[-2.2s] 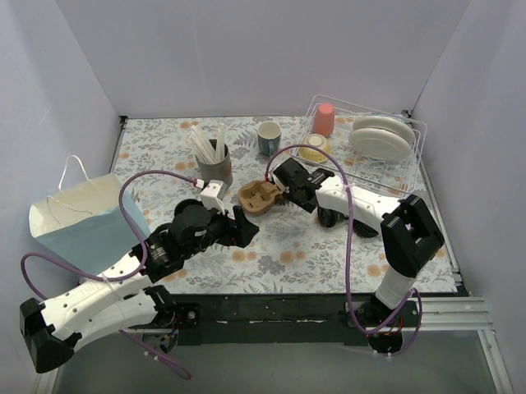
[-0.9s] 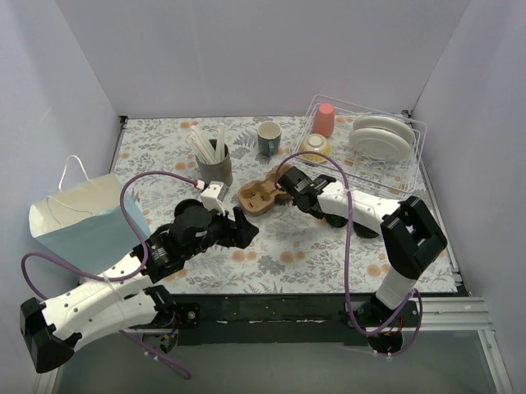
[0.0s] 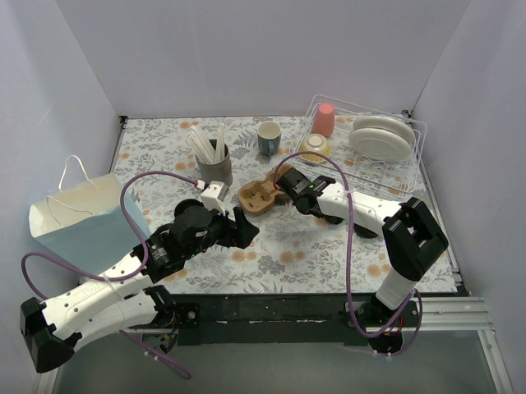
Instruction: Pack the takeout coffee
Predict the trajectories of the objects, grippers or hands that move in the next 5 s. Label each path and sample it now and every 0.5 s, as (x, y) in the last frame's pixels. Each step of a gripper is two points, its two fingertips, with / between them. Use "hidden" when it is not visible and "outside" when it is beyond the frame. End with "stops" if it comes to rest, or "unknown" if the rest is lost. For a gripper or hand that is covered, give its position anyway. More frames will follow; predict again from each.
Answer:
black lidded coffee cup: (332, 207) (332, 207) (332, 207) (332, 207) (332, 205) (331, 200) (330, 196) (333, 194) stops
robot's left gripper: (237, 223)/(258, 228) (237, 223)/(258, 228) (237, 223)/(258, 228) (237, 224)/(258, 229) (236, 224)/(258, 229) (236, 224)/(258, 229) (238, 226)/(260, 231) (239, 223)/(261, 228) (237, 222)/(260, 226) (195, 175)/(226, 168) (108, 165)/(134, 148)
robot's right gripper: (328, 206)/(331, 201) (326, 207)/(329, 201) (326, 207)/(329, 202) (328, 202)/(328, 202) (324, 194)/(324, 194) (339, 182)/(339, 182) (344, 187)/(344, 187) (347, 186)/(348, 186) (349, 187)/(353, 187) (336, 172)/(362, 173) (327, 183)/(351, 179)

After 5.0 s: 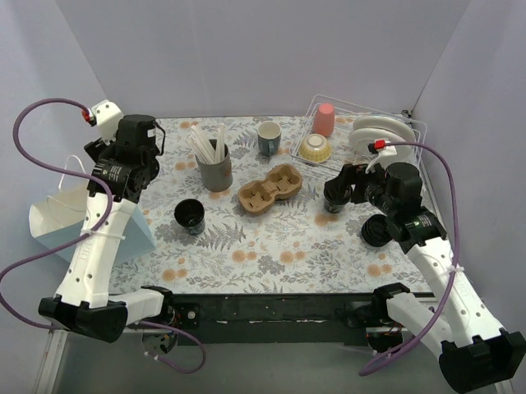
light blue paper bag: (90, 222) (92, 223) (101, 215) (150, 169) (176, 190) (223, 216) (215, 220) (243, 228) (251, 233) (258, 238) (249, 246)
robot's left gripper: (110, 163)/(136, 146) (109, 186)/(126, 175) (104, 164)/(107, 162) (115, 131)/(117, 129) (175, 148)/(176, 148) (202, 176)/(204, 176) (207, 183)/(208, 183) (216, 192)/(217, 191) (240, 200)/(246, 200) (260, 198)/(269, 197) (263, 195)/(273, 196)
robot's right gripper: (327, 182)/(352, 178) (327, 186)/(350, 179) (329, 185)/(353, 178) (334, 182)/(359, 173) (342, 187)/(369, 179) (349, 199)/(377, 191) (343, 204)/(369, 197) (343, 204)/(369, 197) (328, 220)/(348, 211) (319, 250)/(333, 245) (318, 250)/(331, 244)

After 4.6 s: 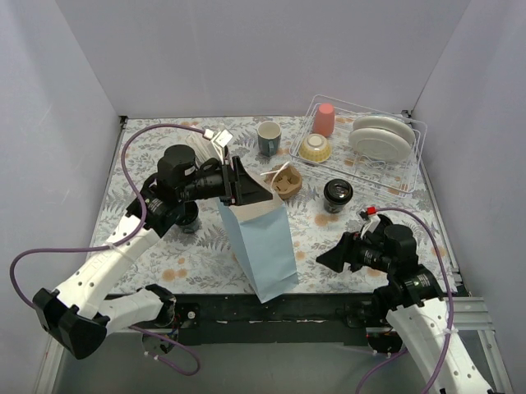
light blue paper bag: (260, 239) (246, 249) (234, 258) (234, 258) (234, 258) (234, 258) (234, 257) (231, 254) (227, 252) (226, 250) (225, 248)
robot's left gripper: (263, 195)/(272, 195) (263, 193)/(273, 194) (253, 170)/(270, 172) (182, 158)/(210, 142) (168, 170)/(194, 151) (173, 185)/(197, 165) (175, 184)/(198, 161) (185, 181)/(208, 161) (189, 179)/(211, 158) stops
robot's right gripper: (317, 257)/(330, 253) (319, 245)/(332, 238) (320, 211)/(335, 201) (262, 183)/(276, 164) (244, 199)/(251, 180) (234, 175)/(244, 157) (240, 203)/(247, 188) (249, 195)/(250, 193) (241, 208)/(246, 200) (247, 202)/(251, 198) (243, 198)/(252, 187)

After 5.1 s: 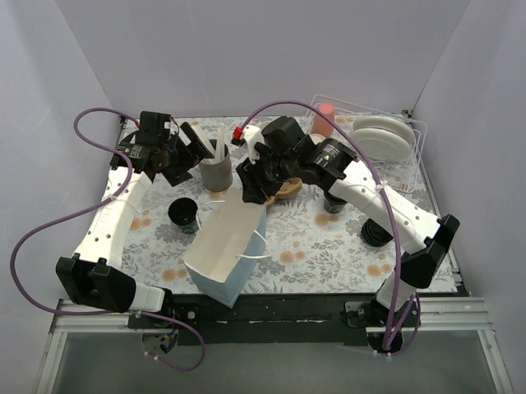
light blue paper bag: (225, 248) (228, 248) (257, 241) (281, 235) (302, 230) stops
robot's left gripper: (191, 175)/(213, 156) (198, 163)/(220, 147) (238, 173)/(257, 160) (246, 175)/(264, 161) (252, 183)/(270, 169) (254, 190)/(270, 176) (262, 190)/(273, 181) (267, 176)/(274, 170) (260, 190)/(274, 180) (264, 185)/(271, 181) (264, 182)/(270, 178)
robot's right gripper: (243, 199)/(252, 188) (254, 198)/(254, 198) (301, 206)/(301, 206) (331, 199)/(331, 199) (345, 201)/(345, 201) (338, 195)/(348, 191) (338, 189)/(348, 185) (338, 190)/(347, 185) (337, 187)/(346, 182) stops

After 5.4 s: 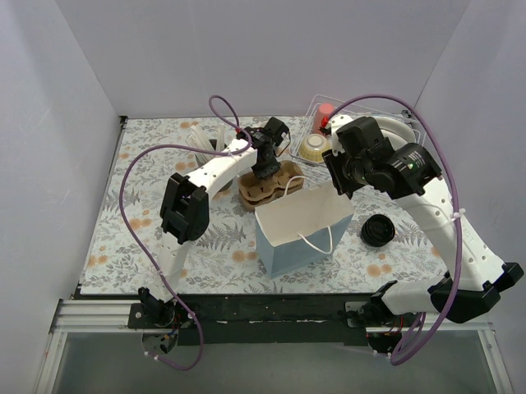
robot's left gripper: (263, 177)/(269, 174) (268, 165)/(273, 162) (259, 175)/(273, 167) (261, 183)/(275, 175) (266, 187)/(276, 181) (266, 186)/(275, 181) (266, 182)/(274, 178) stops

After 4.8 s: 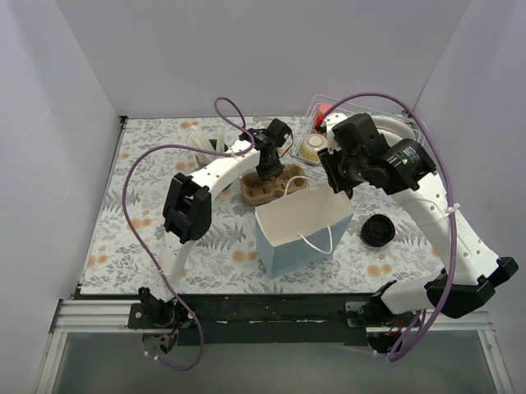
robot's left gripper: (269, 179)/(274, 177) (265, 184)/(275, 179) (271, 175)/(274, 173) (265, 182)/(277, 177) (268, 182)/(279, 177) (268, 182)/(278, 178) (267, 181)/(276, 178) (257, 182)/(270, 177) (258, 184)/(272, 179) (261, 183)/(272, 179) (264, 178)/(274, 175)
robot's right gripper: (331, 182)/(340, 178) (328, 183)/(337, 179) (324, 185)/(333, 180) (324, 185)/(332, 180) (320, 187)/(328, 182) (321, 185)/(329, 180) (324, 181)/(333, 176) (324, 180)/(333, 176) (323, 180)/(332, 176) (323, 180)/(331, 176) (320, 177)/(328, 173)

